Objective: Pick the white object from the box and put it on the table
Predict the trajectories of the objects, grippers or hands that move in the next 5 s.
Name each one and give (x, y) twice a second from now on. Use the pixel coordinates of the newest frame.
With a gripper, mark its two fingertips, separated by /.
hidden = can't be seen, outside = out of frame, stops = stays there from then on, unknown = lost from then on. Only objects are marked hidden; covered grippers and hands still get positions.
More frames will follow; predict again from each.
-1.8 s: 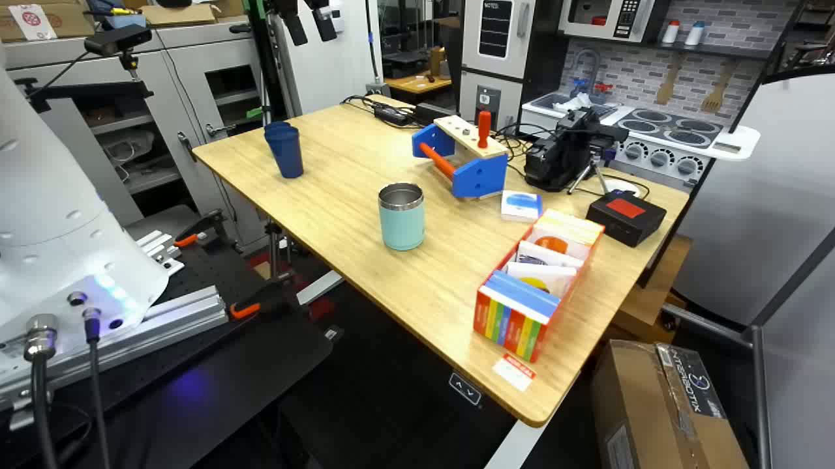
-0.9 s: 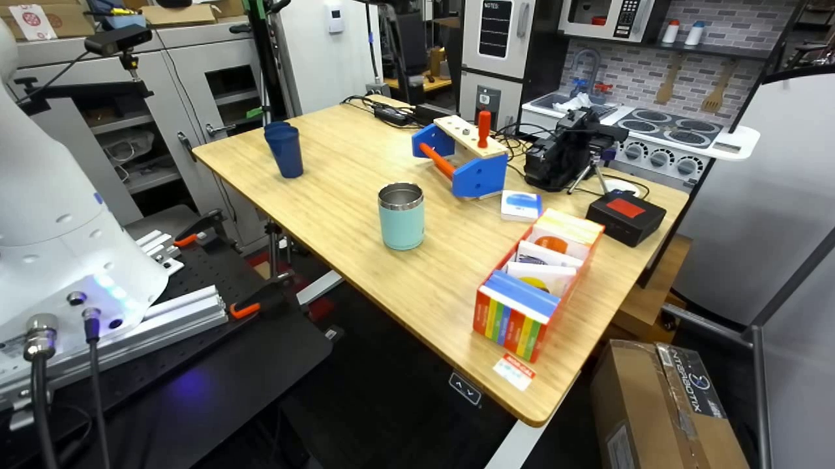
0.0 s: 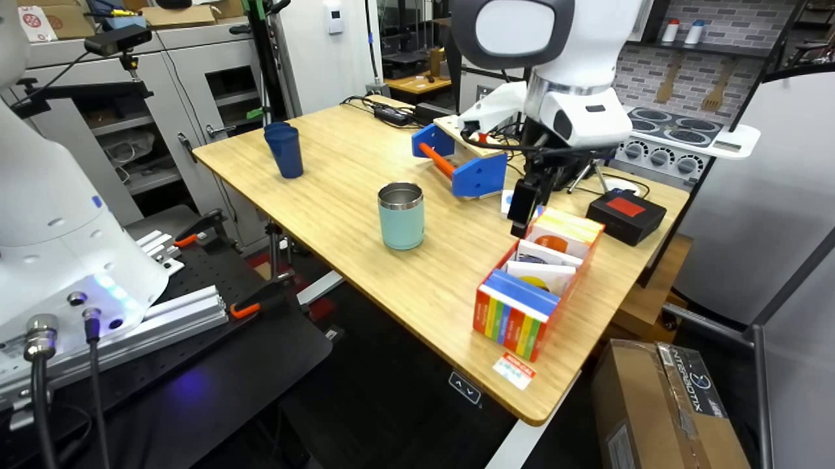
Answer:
gripper: (520, 237)/(539, 206) (520, 250)/(556, 226) (543, 244)/(566, 235) (553, 223)/(554, 223) (547, 166)/(548, 166) (522, 200)/(533, 189) (498, 229)/(525, 202) (498, 253)/(525, 220) (500, 252)/(526, 218) (527, 241)/(550, 205) (541, 262)/(557, 225)

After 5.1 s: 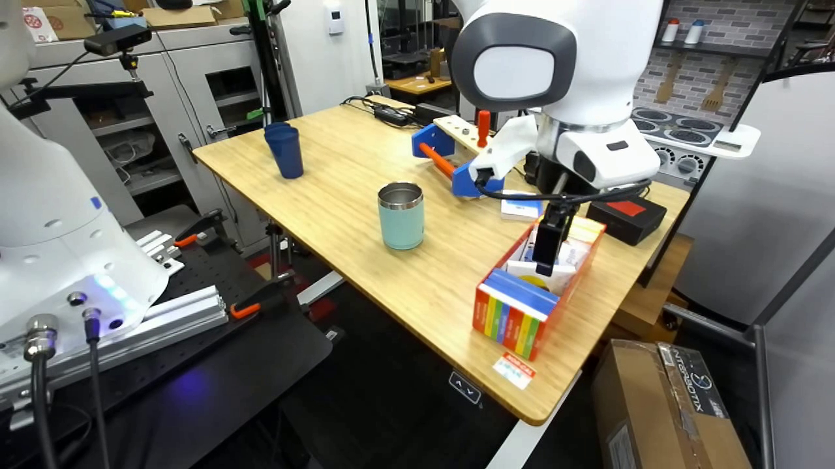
white book with yellow circle picture: (536, 285) (536, 285) (536, 285) (536, 285) (536, 285) (538, 280) (542, 272) (548, 225) (518, 169) (458, 159) (397, 186)
gripper: (546, 273)/(560, 236) (556, 292)/(566, 253) (561, 289)/(570, 250) (566, 286)/(574, 248) (564, 278)/(569, 253) (555, 293)/(558, 280) (555, 290)/(556, 284) (577, 234)/(580, 228) (546, 172)/(548, 166) (475, 162)/(475, 155) (415, 188)/(415, 183)

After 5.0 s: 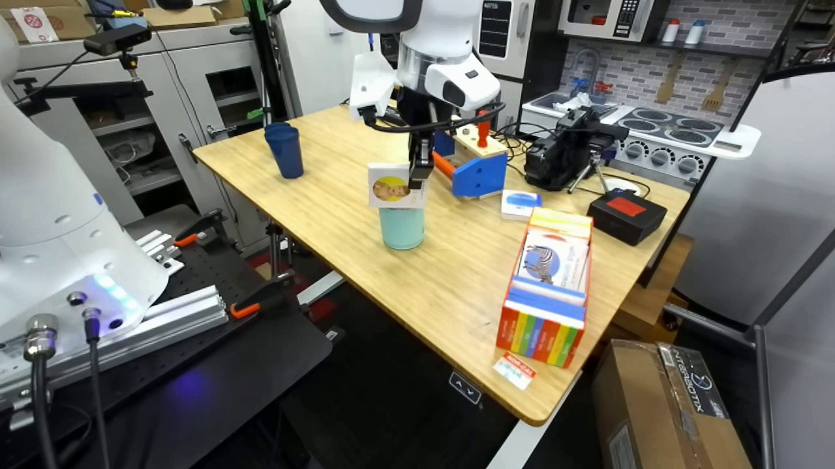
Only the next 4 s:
white book with yellow circle picture: (397, 186) (409, 193) (444, 209) (451, 240) (448, 246) (443, 253) (446, 261) stops
gripper: (415, 188)/(415, 183) (426, 191)/(425, 185) (466, 200)/(464, 194) (470, 239)/(468, 233) (469, 245)/(467, 240) (462, 248)/(461, 242) (463, 254)/(459, 233) (468, 259)/(465, 228) (508, 242)/(515, 209)

